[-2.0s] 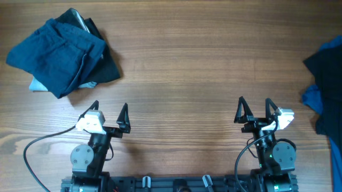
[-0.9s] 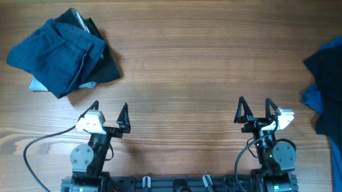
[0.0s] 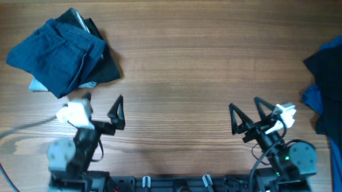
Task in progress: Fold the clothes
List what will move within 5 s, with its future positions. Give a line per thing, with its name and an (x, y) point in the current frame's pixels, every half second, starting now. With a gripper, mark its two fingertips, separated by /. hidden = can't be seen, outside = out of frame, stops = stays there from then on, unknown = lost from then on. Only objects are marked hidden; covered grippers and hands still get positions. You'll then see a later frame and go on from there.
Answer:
black polo shirt: (330, 88) (330, 88) (330, 88) (330, 88) (330, 88) (282, 94) (243, 102) (240, 101) stops
robot's left gripper: (91, 92)/(121, 96) (98, 64)/(127, 61) (102, 68)/(129, 64) (102, 67)/(129, 63) (103, 66)/(130, 62) (98, 67)/(127, 64) (87, 74)/(120, 75) (96, 74)/(126, 74) (143, 95)/(162, 96) (153, 107)/(163, 108) (143, 88)/(144, 88)
robot's right gripper: (232, 105)/(255, 98) (240, 68)/(267, 76) (318, 48)/(335, 66) (331, 62)/outside (337, 73)/(337, 73) (283, 36)/(283, 36) (176, 67)/(189, 65) (212, 54)/(228, 56) (217, 66)/(234, 69) (237, 79)/(262, 85) (233, 102)/(256, 112)

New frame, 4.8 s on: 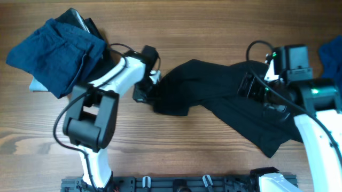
black polo shirt: (240, 101) (238, 100) (238, 99) (238, 99) (238, 97) (238, 97) (237, 96) (218, 94) (199, 96) (205, 69) (200, 55)
robot's left gripper: (156, 105)/(156, 105) (136, 80)/(136, 80) (135, 84)/(148, 82) (144, 87)/(159, 87) (154, 97)/(169, 99) (159, 105)/(176, 103) (165, 109)/(165, 109) (138, 61)/(138, 61) (110, 68)/(110, 68) (132, 19)/(132, 19) outside
robot's right gripper: (238, 88)/(264, 97) (226, 121)/(244, 132) (228, 131)/(242, 147) (243, 131)/(247, 137) (247, 126)/(247, 127) (248, 126)/(248, 126) (249, 124)/(249, 124) (272, 85)/(272, 86) (295, 84)/(296, 84) (298, 29)/(298, 29) outside

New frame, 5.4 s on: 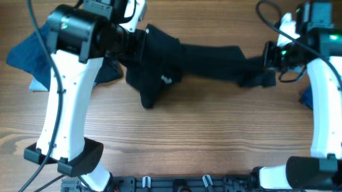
black polo shirt: (187, 64) (187, 66) (190, 90) (194, 84) (192, 61) (191, 59) (193, 65) (195, 71) (190, 34) (183, 46) (182, 67)
robot's left gripper: (137, 47)/(137, 47) (139, 35)/(139, 35) (105, 89)/(105, 89) (126, 80)/(126, 80) (119, 15)/(119, 15) (130, 71)/(130, 71) (104, 127)/(104, 127) (127, 37)/(127, 37) (111, 3)/(111, 3) (136, 85)/(136, 85) (119, 99)/(129, 100)
robot's right gripper: (263, 64)/(264, 64) (257, 52)/(258, 52) (273, 77)/(273, 77) (265, 65)/(265, 65) (270, 18)/(270, 18) (250, 70)/(250, 70) (265, 125)/(265, 125) (264, 37)/(264, 37) (265, 4)/(265, 4) (239, 89)/(242, 90) (234, 95)/(246, 100)

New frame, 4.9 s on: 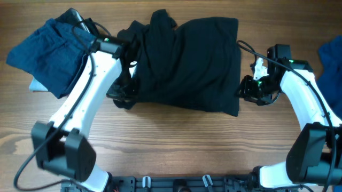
black polo shirt: (182, 66) (185, 69) (188, 72) (197, 76) (197, 77) (197, 83) (198, 91) (198, 94) (198, 94) (202, 93) (216, 91)
robot's left gripper: (123, 100)/(127, 101) (116, 99)/(125, 100) (84, 100)/(105, 97) (117, 109)/(135, 106) (143, 122)/(143, 122) (132, 136)/(132, 136) (122, 133)/(136, 128) (133, 91)/(141, 88) (139, 85)/(140, 85) (136, 89)/(137, 89) (135, 87)/(139, 86)
robot's right gripper: (236, 95)/(246, 98) (232, 106)/(239, 110) (263, 112)/(263, 112) (285, 115)/(285, 115) (282, 114)/(283, 115) (283, 112)/(283, 112) (282, 110)/(287, 114) (260, 77)/(263, 78) (248, 68)/(248, 68) (269, 69)/(269, 70) (273, 70)/(278, 74)

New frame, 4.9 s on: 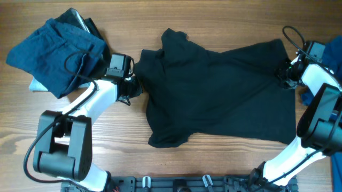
robot's left gripper: (134, 91)/(137, 90) (149, 58)/(150, 57) (134, 73)/(134, 73) (127, 75)/(127, 75) (127, 75)/(127, 75) (136, 62)/(137, 62) (136, 72)/(141, 72) (141, 128)/(150, 128) (157, 146)/(167, 146) (153, 143)/(160, 142) (157, 140)/(157, 140)
robot's right gripper: (276, 71)/(280, 75) (246, 56)/(251, 59) (248, 57)/(255, 61) (247, 54)/(247, 54) (272, 56)/(274, 58) (269, 39)/(276, 44) (262, 54)/(276, 61) (258, 95)/(274, 106) (254, 98)/(270, 109) (254, 98)/(270, 109) (258, 96)/(277, 112)

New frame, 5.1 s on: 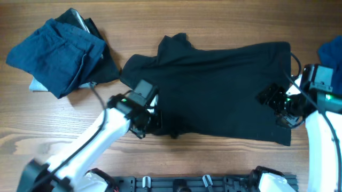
black polo shirt: (213, 89) (213, 87) (213, 86) (213, 86) (212, 83) (212, 78) (210, 73) stops
robot's left gripper: (159, 130)/(159, 130) (160, 112)/(160, 112) (160, 112)/(160, 112) (159, 112)/(159, 112) (156, 116)/(156, 116) (151, 88)/(151, 88) (148, 78)/(149, 78) (129, 69)/(154, 70) (148, 33)/(168, 35) (164, 38)/(175, 41) (167, 48)/(167, 48)
robot's right gripper: (258, 98)/(277, 114) (271, 117)/(284, 138) (277, 133)/(283, 148) (278, 145)/(278, 145) (281, 121)/(281, 121) (293, 99)/(293, 100) (281, 74)/(282, 76) (280, 67)/(284, 79) (279, 44)/(289, 57) (276, 52)/(287, 64) (282, 51)/(293, 61)

